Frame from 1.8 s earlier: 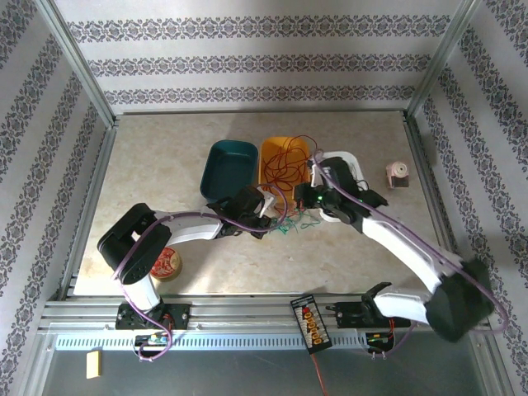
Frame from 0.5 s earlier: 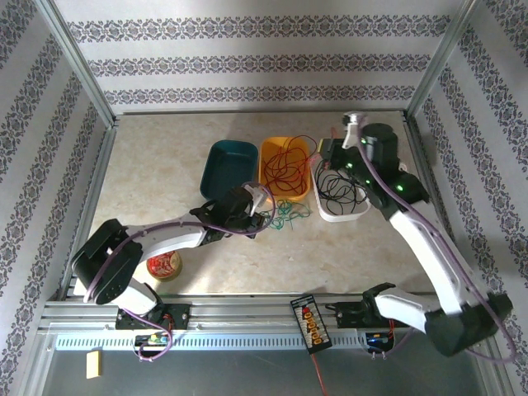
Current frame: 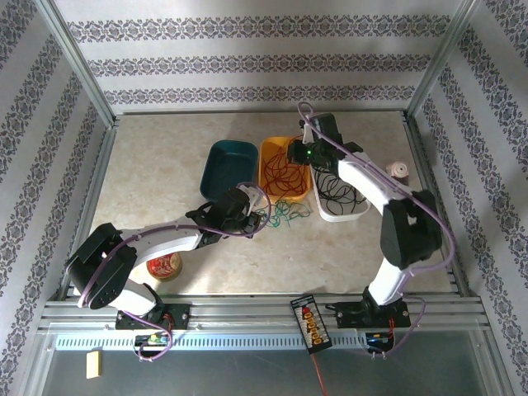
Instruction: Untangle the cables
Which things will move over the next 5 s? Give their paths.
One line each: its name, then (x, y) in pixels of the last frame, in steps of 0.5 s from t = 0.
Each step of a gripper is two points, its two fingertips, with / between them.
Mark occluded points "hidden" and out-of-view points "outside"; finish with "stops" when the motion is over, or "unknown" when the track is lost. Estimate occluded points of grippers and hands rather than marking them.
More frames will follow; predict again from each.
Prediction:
thin green cable: (292, 212) (292, 212) (281, 214) (270, 216) (262, 218) (262, 218) (262, 218) (252, 205) (241, 190) (229, 174) (229, 174)
thin green cable: (280, 214) (280, 214) (271, 218) (263, 221) (257, 224) (257, 224) (257, 224) (257, 223) stops
thin green cable: (278, 215) (278, 215) (269, 219) (260, 224) (253, 228) stops
thin green cable: (273, 217) (273, 217) (265, 222) (256, 227) (249, 231) stops
robot's left gripper: (257, 218)/(257, 218) (256, 218)/(256, 218) (240, 231)/(240, 231) (230, 224)/(246, 230) (229, 211)/(247, 216) (231, 210)/(248, 215) (232, 209)/(249, 214) (215, 196)/(237, 197) (204, 207)/(225, 206) (232, 227)/(246, 232) (238, 230)/(244, 232)
robot's right gripper: (289, 153)/(290, 153) (284, 147)/(296, 149) (284, 207)/(297, 206) (284, 214)/(297, 211) (284, 219)/(295, 217) (292, 220)/(299, 218) (298, 219)/(298, 219) (286, 204)/(286, 204) (234, 173)/(246, 172) (260, 203)/(271, 201) (266, 212)/(272, 211)

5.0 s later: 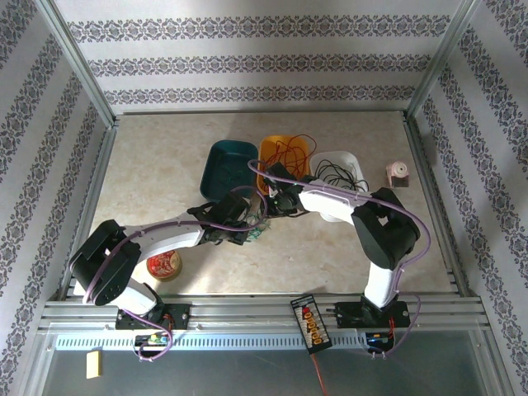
thin green cable: (260, 221) (267, 218) (282, 212) (279, 207) (296, 190) (314, 183) (315, 183) (332, 178) (308, 165) (270, 163) (242, 167)
thin green cable: (255, 229) (257, 231) (270, 226) (263, 232) (274, 222) (297, 214) (301, 214) (293, 215) (271, 219) (260, 223) (257, 223)
thin green cable: (252, 233) (254, 233) (268, 227) (261, 233) (274, 226) (297, 217) (300, 217) (291, 218) (269, 223) (259, 228) (256, 228)
robot's left gripper: (238, 230)/(244, 232) (239, 231)/(239, 231) (236, 219)/(254, 226) (261, 211)/(275, 218) (259, 225)/(267, 229) (262, 225)/(276, 236) (289, 209)/(303, 222) (285, 216)/(285, 216) (258, 224)/(258, 224) (251, 225)/(251, 225) (250, 225)/(250, 225)
robot's right gripper: (266, 212)/(272, 211) (281, 213)/(281, 213) (306, 206)/(306, 206) (287, 209)/(287, 209) (314, 187)/(315, 187) (323, 187)/(323, 187) (318, 189)/(318, 189) (340, 184)/(340, 184) (336, 169)/(337, 170) (249, 156)/(252, 156) (255, 179)/(268, 179)

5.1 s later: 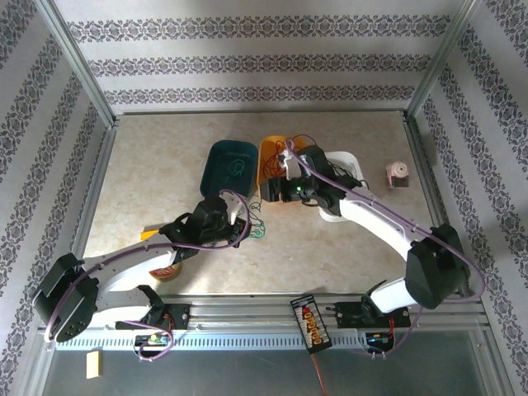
thin green cable: (257, 223) (259, 222) (262, 221) (276, 212) (294, 202) (312, 193) (303, 205) (289, 222) (268, 199) (248, 177) (232, 163)
thin green cable: (255, 229) (257, 228) (259, 228) (262, 222) (264, 214) (267, 206) (263, 215) (257, 228) (241, 206) (226, 185) (213, 171)
robot's left gripper: (250, 225)/(250, 225) (253, 228)/(254, 228) (255, 224)/(255, 224) (262, 214)/(262, 214) (255, 219)/(255, 219) (240, 211)/(241, 212) (230, 206)/(230, 206) (243, 208)/(243, 208) (247, 196)/(247, 196) (189, 170)/(190, 170) (182, 170)/(182, 170)
robot's right gripper: (260, 191)/(272, 190) (258, 203)/(271, 203) (264, 201)/(264, 201) (308, 185)/(308, 185) (341, 180)/(342, 180) (367, 185)/(367, 185) (376, 187)/(377, 188) (323, 198)/(323, 198) (301, 221)/(301, 221) (348, 202)/(348, 202) (291, 175)/(291, 175)

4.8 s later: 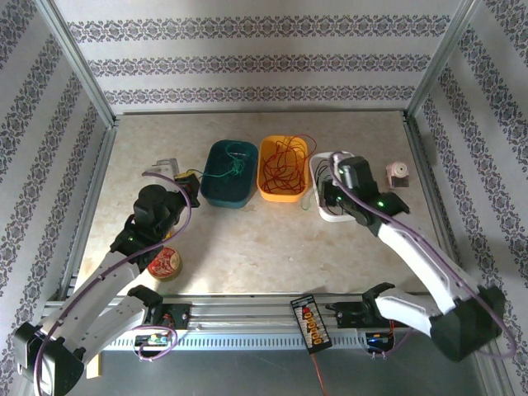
thin green cable: (236, 163) (226, 162) (237, 163) (270, 185) (277, 187) (283, 219) (279, 233) (277, 235) (282, 225) (316, 203) (352, 198)
thin green cable: (217, 172) (206, 170) (224, 173) (250, 192) (253, 194) (259, 229) (257, 246) (257, 248) (259, 236) (274, 211) (259, 194)
robot's left gripper: (193, 173)/(194, 173) (167, 170)/(168, 170) (203, 173)/(204, 173) (230, 184)/(230, 184) (235, 183)/(236, 183) (244, 220)/(244, 220) (234, 242)/(235, 242) (232, 242)/(233, 243) (229, 238)/(229, 238) (246, 214)/(246, 214) (203, 201)/(203, 201)
robot's right gripper: (324, 187)/(324, 187) (243, 154)/(250, 153) (249, 150)/(263, 148) (280, 184)/(295, 184) (295, 204)/(310, 205) (304, 213)/(318, 216) (297, 224)/(314, 225) (297, 221)/(309, 221) (307, 212)/(307, 212) (366, 181)/(367, 181) (411, 186)/(411, 186)

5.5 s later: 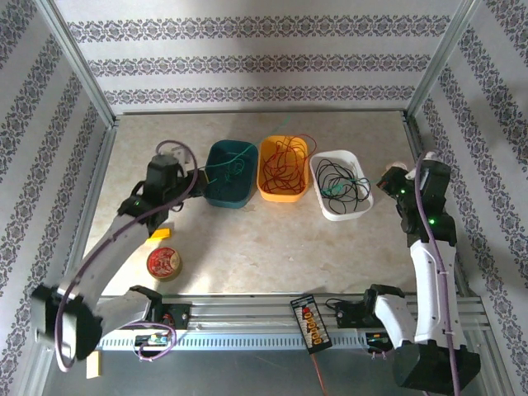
thin green cable: (342, 186) (337, 190) (289, 190) (247, 166) (237, 169) stops
thin green cable: (244, 152) (231, 167) (196, 160) (196, 145) (210, 147) (215, 149) (216, 150) (217, 151) (217, 158) (218, 169) (222, 173)
robot's left gripper: (203, 176)/(203, 176) (205, 187)/(206, 186) (175, 188)/(175, 188) (168, 184)/(168, 184) (181, 189)/(181, 188) (185, 190)/(185, 190) (185, 191)/(185, 191) (187, 191)/(187, 190) (189, 192)/(189, 192) (197, 183)/(197, 183) (208, 168)/(209, 167)
robot's right gripper: (390, 172)/(390, 172) (380, 169)/(380, 169) (323, 158)/(323, 158) (246, 131)/(249, 131) (236, 126)/(250, 127) (207, 146)/(219, 147) (216, 151)/(227, 153) (220, 148)/(231, 151) (219, 143)/(219, 143) (233, 188)/(233, 188) (237, 190)/(250, 187)

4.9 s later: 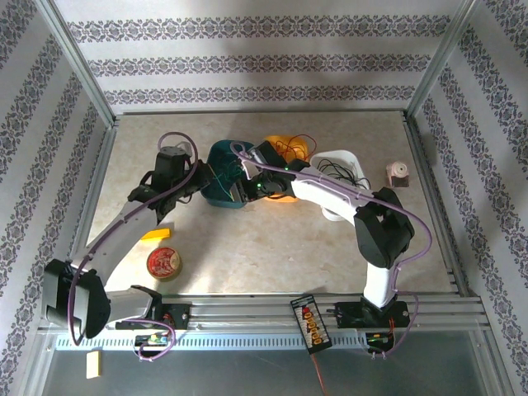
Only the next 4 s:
thin green cable: (220, 179) (227, 151) (230, 160) (233, 169) stops
robot's left gripper: (209, 171)/(210, 171) (198, 164)/(199, 164) (203, 171)/(203, 170) (208, 180)/(212, 179) (205, 169)/(232, 163) (150, 184)/(181, 177) (154, 177)/(182, 176) (148, 191)/(177, 189) (152, 186)/(180, 184)
robot's right gripper: (235, 195)/(244, 192) (272, 170)/(288, 172) (294, 175)/(310, 177) (299, 177)/(315, 181) (308, 177)/(325, 180) (348, 189)/(379, 193) (349, 181)/(378, 184) (346, 181)/(374, 182) (343, 180)/(371, 181)

